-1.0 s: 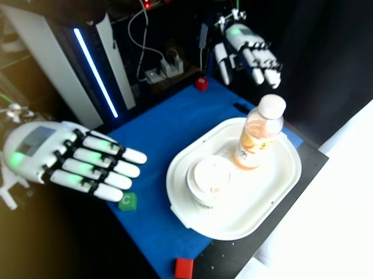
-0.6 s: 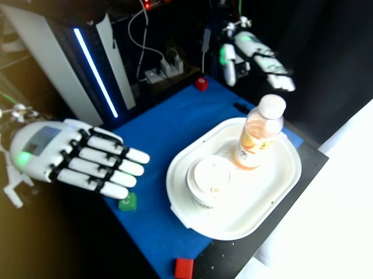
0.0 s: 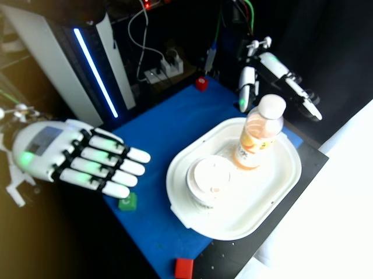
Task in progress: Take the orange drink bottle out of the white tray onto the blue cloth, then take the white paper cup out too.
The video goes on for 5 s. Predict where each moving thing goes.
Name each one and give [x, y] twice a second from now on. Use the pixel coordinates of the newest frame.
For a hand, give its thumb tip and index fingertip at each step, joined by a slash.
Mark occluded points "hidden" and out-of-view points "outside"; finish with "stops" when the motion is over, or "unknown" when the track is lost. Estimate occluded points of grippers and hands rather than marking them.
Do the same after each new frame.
orange drink bottle: [259, 134] [259, 134] [252, 131] [225, 93] [203, 66] [200, 80] [197, 94] [196, 100] stops
left robot hand: [122, 142]/[150, 158] [118, 150]/[149, 159] [119, 151]/[150, 160] [119, 152]/[149, 162] [119, 152]/[150, 162] [124, 146]/[155, 158] [130, 140]/[160, 153] [169, 128]/[203, 131] [213, 145]/[260, 152] [201, 162]/[268, 187] [195, 162]/[245, 180]
right robot hand: [243, 111]/[320, 119] [226, 125]/[309, 146] [228, 132]/[279, 142] [210, 99]/[246, 112] [196, 73]/[223, 88] [198, 72]/[237, 92] [201, 71]/[250, 96] [208, 75]/[263, 90] [213, 73]/[272, 83] stops

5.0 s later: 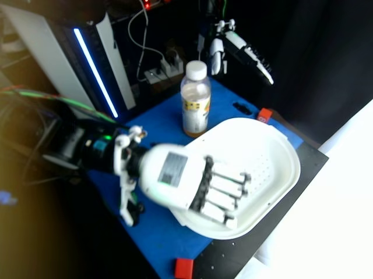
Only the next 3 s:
white paper cup with lid: [206, 182] [189, 165] [145, 126] [135, 125] [141, 132] stops
left robot hand: [195, 162]/[245, 180] [179, 139]/[226, 153] [133, 97]/[179, 103] [126, 103]/[162, 112] [145, 110]/[180, 116] [121, 95]/[165, 99] [102, 73]/[147, 63]
right robot hand: [214, 74]/[273, 83] [216, 75]/[273, 83] [220, 75]/[275, 81] [221, 75]/[276, 79] [223, 73]/[278, 77] stops

